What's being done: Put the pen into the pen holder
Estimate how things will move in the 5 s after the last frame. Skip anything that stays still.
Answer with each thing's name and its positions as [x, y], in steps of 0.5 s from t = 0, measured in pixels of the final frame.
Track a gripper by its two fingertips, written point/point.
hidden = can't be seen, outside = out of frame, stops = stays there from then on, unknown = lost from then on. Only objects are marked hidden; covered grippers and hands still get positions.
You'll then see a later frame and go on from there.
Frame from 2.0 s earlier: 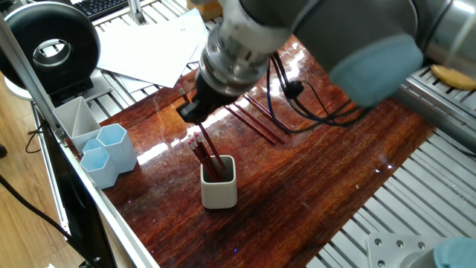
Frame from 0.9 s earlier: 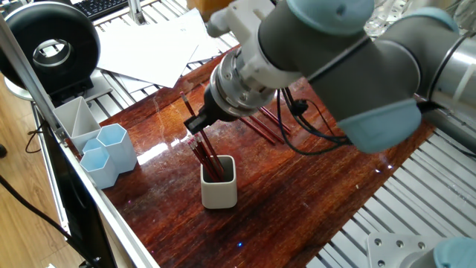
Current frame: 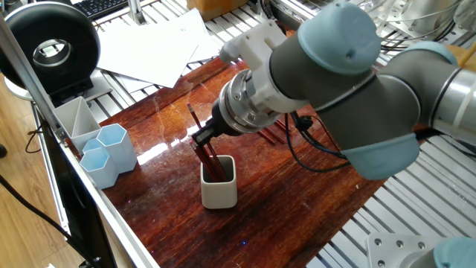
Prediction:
red pencil: [208, 144] [210, 153] [211, 156] [212, 159] stops
gripper: [204, 134]/[204, 134] [200, 146]/[214, 136] [202, 157]/[219, 144] [219, 158]/[233, 147] [235, 137]/[245, 129] [243, 115]/[248, 109] [241, 117]/[241, 117] [237, 121]/[238, 120] [246, 129]/[247, 129] [239, 128]/[240, 128] [233, 121]/[234, 121]

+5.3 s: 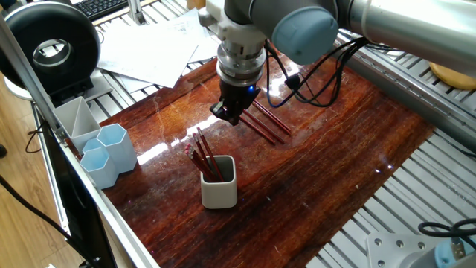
gripper: [232, 123]/[232, 123] [232, 122]/[232, 122] [226, 101]/[226, 101] [220, 102]/[220, 102] [217, 99]/[217, 98] [225, 88]/[225, 88] [230, 83]/[231, 82] [229, 83]/[229, 83] [224, 86]/[224, 86] [228, 90]/[229, 90] [233, 99]/[237, 97]

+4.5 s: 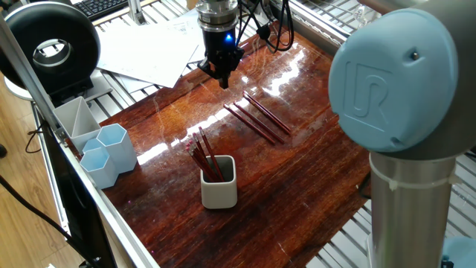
red pencil: [249, 124] [249, 124] [249, 124] [249, 124] [249, 124] [249, 124] [249, 124] [250, 124] [247, 114] [243, 97] [232, 86]
gripper: [225, 88]/[225, 88] [233, 96]/[235, 95] [235, 108]/[243, 102] [237, 112]/[245, 107] [237, 116]/[245, 111] [239, 120]/[246, 115] [240, 123]/[247, 118] [243, 122]/[246, 120] [244, 119]/[244, 119] [239, 103]/[239, 102] [232, 83]/[232, 83]

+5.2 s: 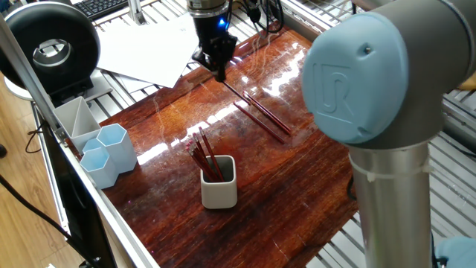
red pencil: [225, 83] [214, 80] [211, 80] [207, 69] [200, 51] [195, 36] [183, 41] [176, 45] [183, 44] [179, 40] [182, 39]
gripper: [220, 80]/[220, 80] [210, 78]/[210, 77] [209, 78]/[209, 78] [198, 71]/[198, 70] [192, 43]/[193, 42] [185, 32]/[185, 32] [169, 40]/[170, 40] [172, 43]/[173, 43] [177, 38]/[177, 37] [174, 35]/[175, 34] [176, 32]/[177, 31]

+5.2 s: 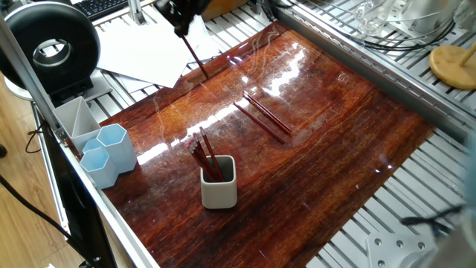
red pencil: [185, 40] [190, 53] [190, 57] [189, 62] [192, 68] [197, 71] [199, 76] [199, 86] [206, 98] [214, 109] [209, 108]
gripper: [182, 36]/[183, 36] [188, 51]/[189, 51] [186, 54]/[187, 54] [187, 57]/[188, 57] [189, 65]/[190, 65] [196, 66]/[196, 66] [195, 72]/[196, 72] [197, 82]/[197, 82] [202, 91]/[202, 90] [212, 106]/[213, 106] [208, 104]/[208, 103]

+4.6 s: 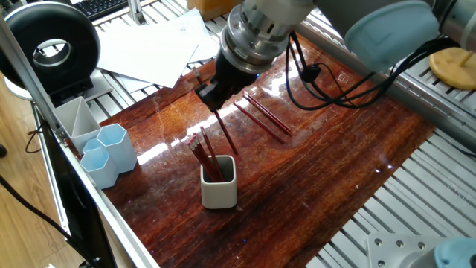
red pencil: [216, 112] [208, 107] [203, 111] [203, 122] [203, 127] [204, 137] [205, 153] [206, 160] stops
gripper: [213, 107]/[213, 107] [206, 103]/[207, 102] [200, 105]/[201, 105] [199, 114]/[200, 113] [201, 121]/[201, 120] [203, 128]/[203, 128] [202, 138]/[211, 134] [201, 151]/[217, 144] [210, 151]/[223, 145] [237, 132]/[244, 128] [264, 102]/[267, 99]

